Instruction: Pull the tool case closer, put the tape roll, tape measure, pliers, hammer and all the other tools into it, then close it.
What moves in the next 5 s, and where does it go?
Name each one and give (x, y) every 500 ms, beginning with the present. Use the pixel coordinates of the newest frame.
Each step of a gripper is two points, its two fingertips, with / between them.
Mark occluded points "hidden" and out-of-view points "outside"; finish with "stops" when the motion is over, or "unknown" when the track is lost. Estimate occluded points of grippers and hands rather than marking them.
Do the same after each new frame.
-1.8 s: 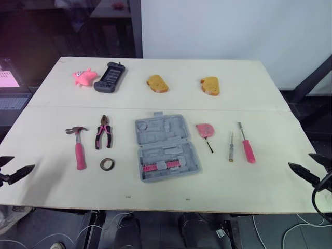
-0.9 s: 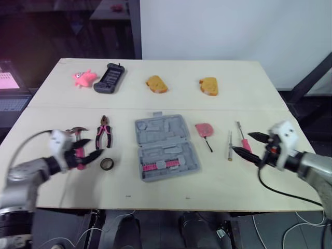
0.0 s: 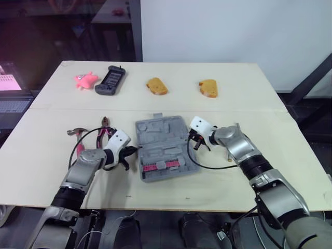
gray plastic tool case: (166, 148) (162, 151) (159, 168) (158, 174) (158, 180) (157, 187) stops
left gripper: (137, 148)/(138, 149) (138, 148)/(139, 149) (134, 162)/(135, 163) (132, 168)/(133, 169) (131, 174)/(132, 175) (129, 179)/(130, 181) (128, 182)/(129, 183) (116, 183)/(117, 185) (66, 174)/(75, 179) (11, 161)/(30, 170) (28, 157)/(44, 168)
right gripper: (191, 134)/(189, 136) (186, 141)/(185, 143) (185, 163)/(184, 165) (185, 169)/(184, 171) (186, 175)/(184, 177) (186, 181)/(184, 183) (185, 181)/(183, 183) (202, 175)/(200, 179) (258, 169)/(248, 178) (315, 164)/(296, 179) (292, 158)/(275, 174)

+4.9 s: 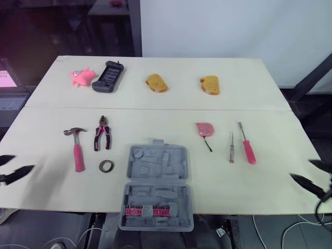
black tape roll: (107, 166) (109, 165) (108, 160) (112, 159) (113, 158) (117, 155) (126, 151) (134, 146) (141, 149) stops
left gripper: (16, 156)/(35, 165) (77, 158)/(81, 178) (107, 160)/(105, 182) (114, 159)/(109, 182) (116, 159)/(112, 181) (121, 157)/(118, 175) (129, 154)/(127, 166) (137, 150)/(135, 156) (143, 151)/(140, 155) (144, 152)/(140, 157) (144, 152)/(139, 161)
right gripper: (308, 160)/(289, 174) (226, 151)/(218, 174) (189, 145)/(184, 171) (188, 145)/(181, 169) (187, 144)/(180, 168) (186, 144)/(178, 167) (186, 144)/(177, 167) (185, 144)/(176, 167) stops

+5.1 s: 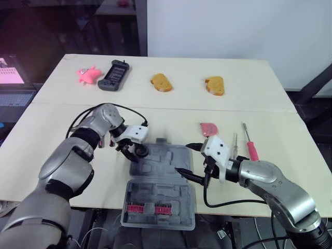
left gripper: (144, 151)/(139, 162) (146, 149)/(143, 157) (148, 148)/(147, 152) (148, 148)/(148, 152) (148, 146)/(147, 153) (148, 144)/(147, 154) (148, 144)/(147, 154) (147, 143)/(146, 153) (146, 143)/(146, 152) (145, 145)/(145, 154) (144, 140)/(145, 149)

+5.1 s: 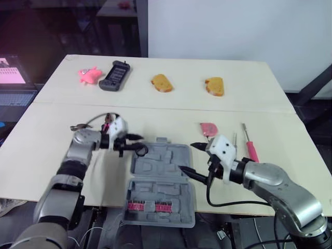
pink tape measure: (206, 130) (206, 130) (206, 130) (206, 130) (206, 130) (206, 130) (206, 130) (207, 148) (208, 180) (208, 189) (208, 189)
left gripper: (144, 137)/(145, 147) (66, 145)/(72, 152) (25, 160)/(43, 171) (58, 149)/(73, 162) (116, 152)/(123, 175) (118, 154)/(125, 177) (120, 155)/(127, 179) (128, 155)/(132, 179) (133, 156)/(136, 181) (134, 157)/(137, 181) (135, 158)/(137, 182)
right gripper: (190, 145)/(178, 166) (260, 149)/(242, 165) (292, 168)/(271, 180) (262, 158)/(244, 170) (213, 144)/(200, 144) (210, 141)/(202, 141) (207, 139)/(203, 139) (208, 157)/(206, 158) (211, 191)/(209, 192) (211, 200)/(207, 203) (216, 195)/(199, 210)

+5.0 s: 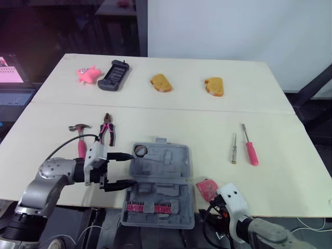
pink tape measure: (208, 189) (208, 189) (208, 189) (209, 190) (209, 190) (197, 174) (182, 153) stops
left gripper: (135, 158)/(137, 182) (135, 157)/(137, 182) (136, 163)/(139, 189) (135, 161)/(139, 188) (135, 160)/(139, 187) (130, 156)/(134, 183) (126, 151)/(129, 178) stops
right gripper: (216, 195)/(199, 210) (224, 180)/(210, 201) (209, 175)/(222, 202) (206, 178)/(218, 201) (204, 181)/(215, 200) (194, 165)/(200, 183) (182, 145)/(182, 162) (181, 147)/(181, 162) (181, 147)/(181, 162) (181, 144)/(181, 164) (181, 143)/(179, 158)

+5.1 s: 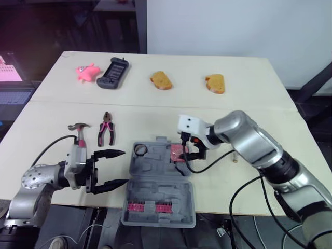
left gripper: (126, 153)/(129, 180) (126, 153)/(129, 180) (126, 153)/(129, 180) (125, 153)/(129, 180) (125, 153)/(128, 180) (124, 154)/(127, 181) (121, 153)/(124, 180) (109, 151)/(114, 176) (82, 151)/(91, 173) (36, 154)/(51, 171) (49, 154)/(66, 166)
right gripper: (182, 143)/(179, 157) (183, 144)/(179, 156) (184, 144)/(179, 155) (185, 145)/(179, 155) (183, 146)/(177, 156) (177, 146)/(172, 156) (183, 148)/(177, 157) (201, 134)/(194, 145) (234, 136)/(224, 147) (289, 160)/(271, 172) (284, 145)/(266, 159)

